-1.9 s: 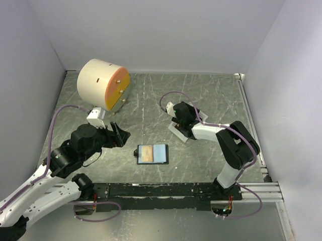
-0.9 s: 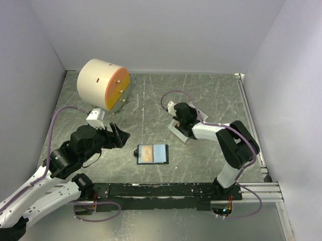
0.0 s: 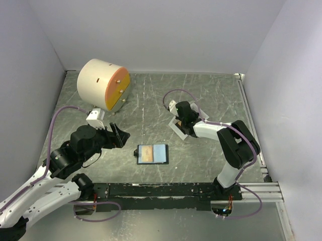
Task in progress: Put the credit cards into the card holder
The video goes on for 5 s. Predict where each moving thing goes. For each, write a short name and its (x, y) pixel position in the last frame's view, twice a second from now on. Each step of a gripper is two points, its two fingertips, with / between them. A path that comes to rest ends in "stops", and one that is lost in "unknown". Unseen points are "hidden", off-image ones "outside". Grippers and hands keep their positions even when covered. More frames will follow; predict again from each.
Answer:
orange credit card: hidden hidden hidden hidden hidden (159, 120) (157, 125) (156, 129) (152, 135) (150, 143) (149, 151)
robot's left gripper: (115, 133)/(129, 133) (115, 133)/(129, 133) (115, 133)/(129, 133) (123, 138)/(134, 138) (139, 139)/(147, 138) (145, 131)/(149, 129) (151, 127)/(152, 126) (151, 126)/(151, 126) (147, 133)/(147, 133) (144, 142)/(144, 142) (147, 147)/(147, 147)
robot's right gripper: (193, 115)/(195, 112) (194, 112)/(195, 111) (193, 111)/(193, 110) (192, 100)/(192, 100) (172, 108)/(173, 108) (164, 115)/(165, 115) (163, 121)/(163, 121) (163, 125)/(163, 125) (166, 128)/(171, 129) (166, 143)/(171, 143) (164, 152)/(170, 152)

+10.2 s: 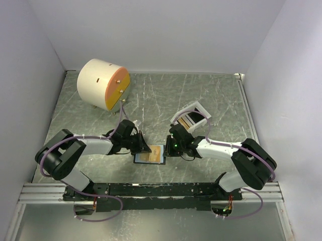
robot's left gripper: (151, 152)/(151, 152) (147, 151)/(151, 149) (148, 152)/(153, 149) (152, 155)/(156, 153) (151, 153)/(157, 151) (142, 150)/(151, 147) (138, 152)/(148, 148) (136, 152)/(147, 149) (136, 152)/(147, 149) (139, 152)/(149, 149) (146, 150)/(154, 146)

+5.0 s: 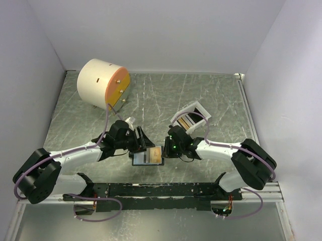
robot's left gripper: (147, 150)/(154, 145) (151, 152)/(158, 148) (145, 147)/(154, 143) (135, 151)/(147, 147) (135, 152)/(147, 147) (137, 152)/(148, 147) (141, 153)/(151, 147) (138, 150)/(149, 145) (136, 151)/(146, 146) stops
robot's right gripper: (162, 156)/(165, 156) (165, 156)/(170, 156) (166, 151)/(171, 151) (158, 154)/(165, 153) (159, 156)/(164, 156) (160, 156)/(164, 156) (160, 156)/(165, 156) (159, 156)/(165, 155) (151, 153)/(153, 153) (148, 156)/(150, 156) (148, 156)/(149, 156)

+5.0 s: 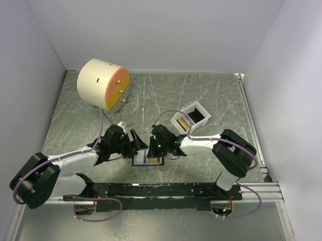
robot's left gripper: (137, 152)/(147, 147) (135, 152)/(145, 146) (137, 153)/(147, 147) (142, 151)/(150, 145) (146, 151)/(154, 145) (154, 149)/(162, 144) (144, 147)/(154, 143) (132, 152)/(143, 149) (130, 155)/(142, 153) stops
robot's right gripper: (148, 156)/(149, 156) (148, 157)/(149, 156) (148, 157)/(149, 156) (151, 154)/(155, 154) (162, 146)/(168, 145) (174, 134)/(181, 134) (171, 127)/(180, 126) (184, 113)/(191, 112) (190, 113)/(196, 111) (192, 112)/(198, 110) (195, 112)/(200, 109)

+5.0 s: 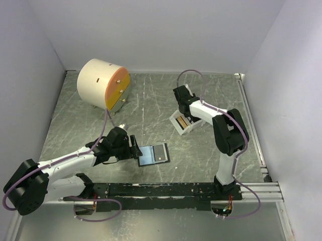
robot's right gripper: (195, 112)/(200, 110) (199, 113)/(202, 111) (200, 112)/(202, 111) (200, 110)/(201, 110) (199, 110)/(201, 109) (200, 111)/(202, 110) (201, 110)/(201, 110) (199, 108)/(200, 107) (196, 108)/(197, 107) (194, 105)/(195, 105) (181, 112)/(182, 112)

